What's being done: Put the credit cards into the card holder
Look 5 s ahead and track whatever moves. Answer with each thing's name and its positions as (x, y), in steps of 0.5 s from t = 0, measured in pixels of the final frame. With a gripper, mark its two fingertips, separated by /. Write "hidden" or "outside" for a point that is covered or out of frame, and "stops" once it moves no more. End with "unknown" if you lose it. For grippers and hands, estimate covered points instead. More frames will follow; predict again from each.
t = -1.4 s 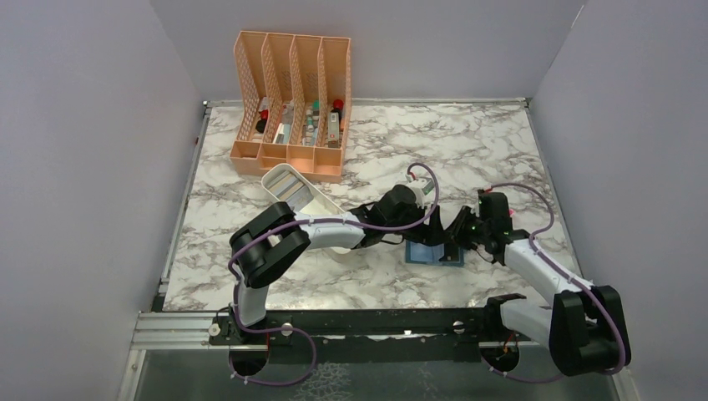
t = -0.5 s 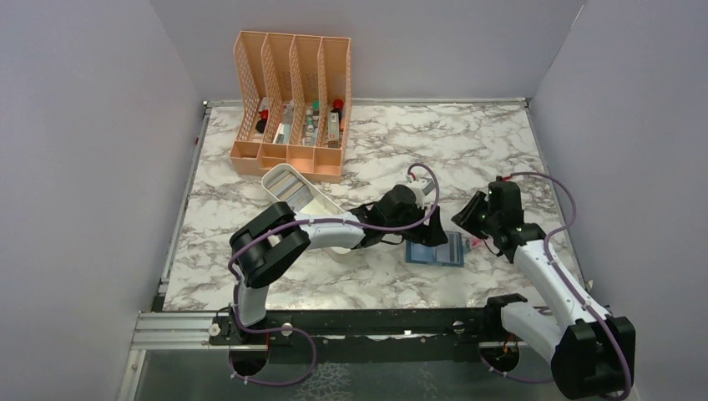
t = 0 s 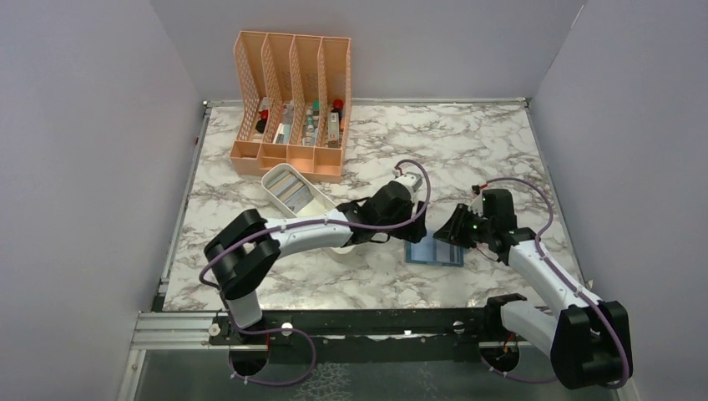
silver credit card: (293, 193) hidden hidden hidden hidden (295, 198) (295, 198) (296, 196) (324, 189) (372, 191) (414, 231)
robot's left gripper: (405, 225)/(425, 232) (340, 186)/(358, 192) (292, 179)/(314, 189) (283, 186)/(304, 198) (285, 187)/(299, 196) (289, 187)/(294, 191) (291, 185)/(292, 185) (302, 182)/(302, 182) (333, 178)/(333, 178) (374, 185)/(374, 185) (413, 227)/(413, 227)
robot's right gripper: (435, 235)/(440, 237) (431, 233)/(436, 235) (430, 229)/(435, 231) (429, 221)/(434, 223) (428, 220)/(433, 222) (428, 221)/(433, 222) (428, 221)/(433, 222) (427, 222)/(432, 224) (439, 220)/(444, 223) (459, 226)/(466, 231) (460, 239)/(466, 245)

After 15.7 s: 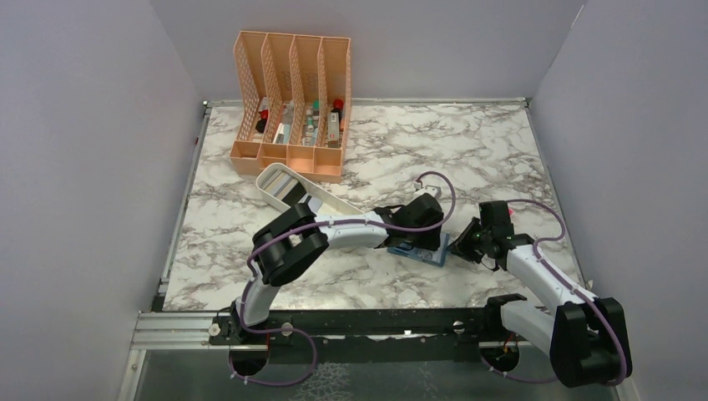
robot's left gripper: (423, 240)/(438, 244) (428, 243)/(443, 246) (430, 239)/(445, 243) (385, 197)/(402, 203) (302, 175)/(321, 182) (280, 181)/(302, 190) (275, 187)/(296, 197) (280, 186)/(291, 192) (282, 183)/(287, 186) (281, 180)/(286, 182) (292, 181)/(292, 181)
robot's right gripper: (449, 247)/(452, 250) (449, 247)/(452, 249) (455, 235)/(459, 239) (442, 223)/(449, 226) (439, 215)/(446, 217) stops

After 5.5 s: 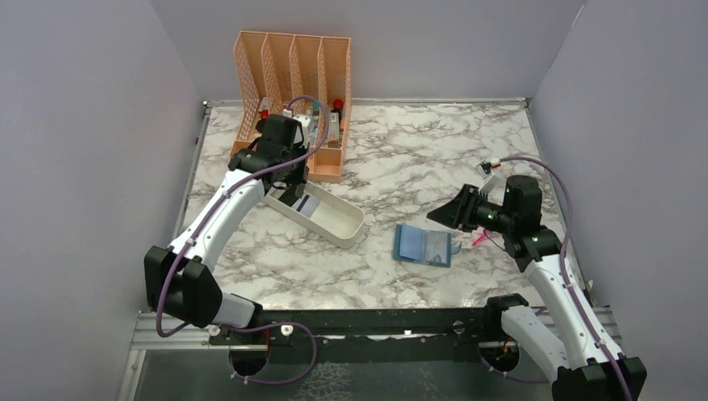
black credit card: (293, 189) (356, 189) (397, 205) (410, 215) (417, 225) (428, 239) (429, 240) (430, 240) (427, 244) (424, 246) (421, 247)
robot's left gripper: (304, 175)/(304, 175) (354, 182)/(354, 182) (395, 201)/(395, 201) (404, 205)/(405, 205) (388, 204)/(395, 205) (408, 229)/(409, 229) (407, 242)/(407, 242) (406, 242)/(406, 242) (404, 240)/(406, 241) (398, 237)/(404, 240) (394, 238)/(402, 241)
robot's right gripper: (429, 214)/(434, 215) (422, 215)/(424, 215) (420, 207)/(420, 208) (420, 210)/(420, 210) (426, 222)/(426, 222) (437, 234)/(437, 234) (440, 231)/(440, 231) (438, 237)/(438, 237) (436, 240)/(436, 240) (432, 245)/(432, 245) (430, 244)/(430, 244)

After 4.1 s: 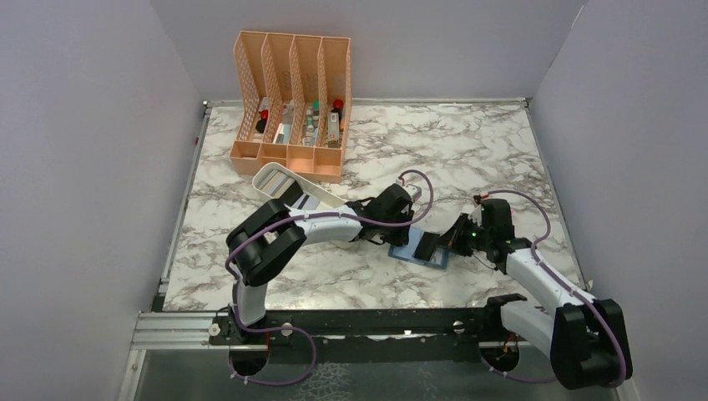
robot's left gripper: (403, 239)/(406, 241) (396, 237)/(403, 240) (394, 238)/(402, 242) (397, 240)/(405, 243) (405, 247)/(412, 249) (406, 249)/(414, 252) (407, 249)/(414, 251) (404, 243)/(415, 247) (409, 237)/(423, 241) stops

